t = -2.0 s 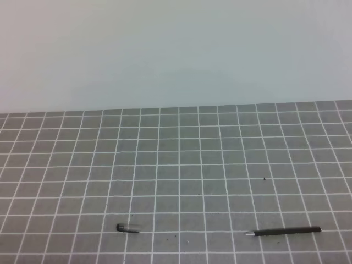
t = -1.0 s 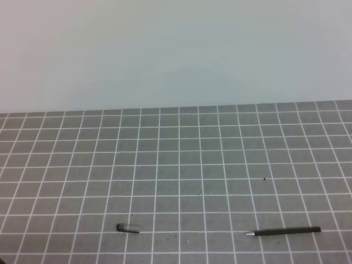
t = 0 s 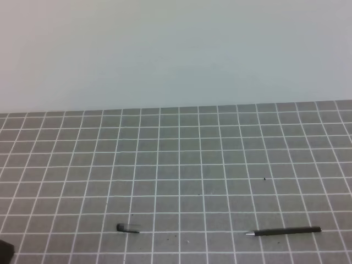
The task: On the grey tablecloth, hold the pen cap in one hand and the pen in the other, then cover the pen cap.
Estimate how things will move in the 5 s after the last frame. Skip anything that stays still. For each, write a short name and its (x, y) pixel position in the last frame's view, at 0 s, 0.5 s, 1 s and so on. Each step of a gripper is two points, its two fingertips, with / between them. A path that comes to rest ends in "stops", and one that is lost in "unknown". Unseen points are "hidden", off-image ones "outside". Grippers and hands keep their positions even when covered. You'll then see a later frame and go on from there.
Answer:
left gripper: (12, 245)/(13, 252) (9, 244)/(23, 251) (24, 238)/(39, 249) (32, 226)/(41, 254) (41, 214)/(42, 260) (64, 202)/(59, 251) (96, 223)/(81, 260) (123, 217)/(106, 249) (127, 232)/(111, 256) (127, 240)/(111, 262) (125, 239)/(115, 255)
right gripper: outside outside outside outside (349, 226)/(351, 240) (334, 221)/(337, 236) (333, 222)/(335, 237) (331, 233)/(334, 249) stops

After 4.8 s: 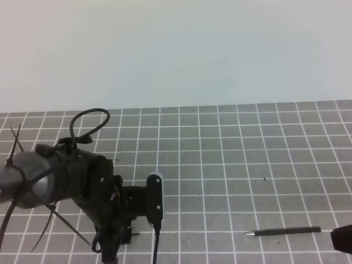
clear pen cap with black clip: (129, 230) (126, 236) (130, 231) (130, 235) (125, 248) (126, 248) (127, 246) (127, 245) (127, 245) (133, 249) (147, 255)
black pen: (284, 232) (284, 232) (284, 232) (284, 232) (284, 232) (284, 232) (284, 232) (286, 234) (287, 230) (286, 197) (312, 225)
left gripper: (127, 240)/(112, 263) (124, 236)/(119, 243) (127, 231)/(124, 238) (128, 235)/(125, 242) (123, 248)/(120, 255) (123, 248)/(120, 255) (124, 246)/(121, 254) (124, 245)/(121, 253) (124, 245)/(122, 253) (131, 249)/(129, 256) (145, 254)/(143, 262)
right gripper: (331, 233)/(334, 249) (331, 233)/(334, 249) (341, 220)/(344, 253) (338, 215)/(351, 260) (291, 226)/(312, 261) (292, 242)/(312, 263) (289, 234)/(309, 257) (285, 233)/(292, 245) (284, 227)/(286, 234) (285, 194)/(286, 203) (316, 222)/(315, 232)

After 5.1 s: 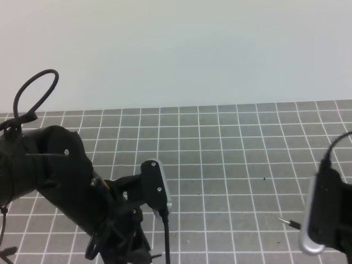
clear pen cap with black clip: (150, 256) (160, 243) (167, 231) (171, 218) (176, 206) (179, 199) (182, 203) (184, 206) (189, 207) (196, 207) (202, 206)
black pen: (319, 234) (325, 188) (319, 162) (293, 164) (267, 167) (251, 169) (248, 172) (245, 175) (246, 182) (243, 186) (239, 185)
left gripper: (147, 255)/(146, 263) (158, 243)/(156, 251) (166, 231)/(164, 239) (171, 219)/(168, 227) (175, 206)/(173, 215) (179, 200)/(176, 209) (181, 204)/(179, 212) (184, 207)/(181, 215) (189, 208)/(186, 216) (195, 208)/(193, 217) (201, 205)/(198, 214)
right gripper: (324, 232)/(322, 241) (329, 185)/(330, 194) (320, 158)/(323, 167) (292, 161)/(295, 169) (263, 163)/(267, 172) (245, 166)/(250, 175) (243, 169)/(247, 177) (240, 171)/(245, 180) (242, 178)/(247, 186) (238, 181)/(243, 190) (235, 179)/(240, 189)

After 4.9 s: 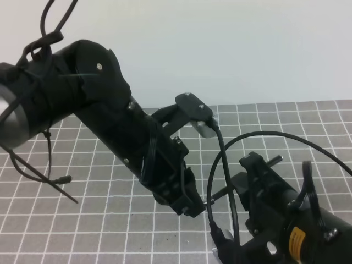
clear pen cap with black clip: (202, 206) (202, 207) (200, 201) (198, 201) (197, 202) (201, 205) (187, 213) (209, 202) (267, 190) (289, 185) (286, 202)
black pen: (240, 184) (234, 192) (236, 186) (236, 191) (237, 195) (239, 200) (225, 209) (243, 216) (284, 222) (299, 221) (300, 236)
left gripper: (201, 205)/(198, 213) (200, 206)/(197, 215) (199, 200)/(196, 208) (196, 201)/(193, 208) (195, 201)/(192, 209) (199, 202)/(196, 210) (207, 195)/(204, 203) (201, 180)/(196, 189) (192, 162)/(186, 176) (188, 136)/(178, 161) (172, 137)/(165, 176)
right gripper: (236, 178)/(241, 187) (229, 186)/(234, 195) (229, 183)/(234, 192) (228, 187)/(231, 197) (228, 192)/(230, 201) (233, 196)/(235, 206) (225, 204)/(227, 214) (248, 214)/(245, 222) (288, 221)/(281, 226) (302, 215)/(293, 220) (304, 227)/(295, 233)

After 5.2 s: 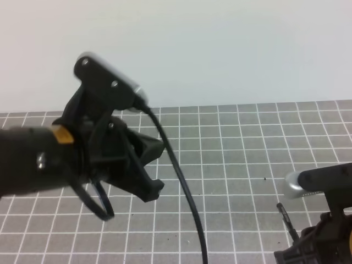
clear pen cap with black clip: (284, 215) (280, 225) (284, 221) (266, 203) (281, 223) (278, 224) (275, 226) stops
black pen: (300, 248) (300, 256) (306, 250) (284, 232) (293, 247) (290, 248) (286, 249) stops
left gripper: (163, 145)/(159, 191) (155, 152)/(153, 194) (146, 157)/(142, 202) (110, 174)/(102, 232) (105, 176)/(97, 237) (107, 180)/(98, 242) (110, 185)/(99, 247) (111, 188)/(101, 251) (112, 189)/(101, 252) stops
right gripper: (304, 238)/(295, 244) (304, 249)/(295, 255) (310, 245)/(301, 252) (288, 227)/(280, 233) (293, 237)/(284, 242) (291, 237)/(281, 243) (290, 238)/(277, 245) (320, 179)/(311, 212) outside outside outside

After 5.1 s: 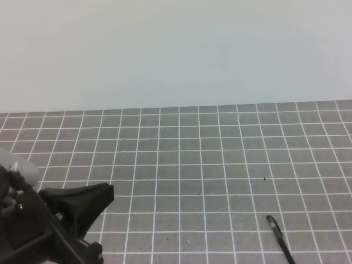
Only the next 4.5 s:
left gripper: (113, 191)/(102, 254) (52, 209)/(36, 263) outside outside outside outside outside outside outside outside

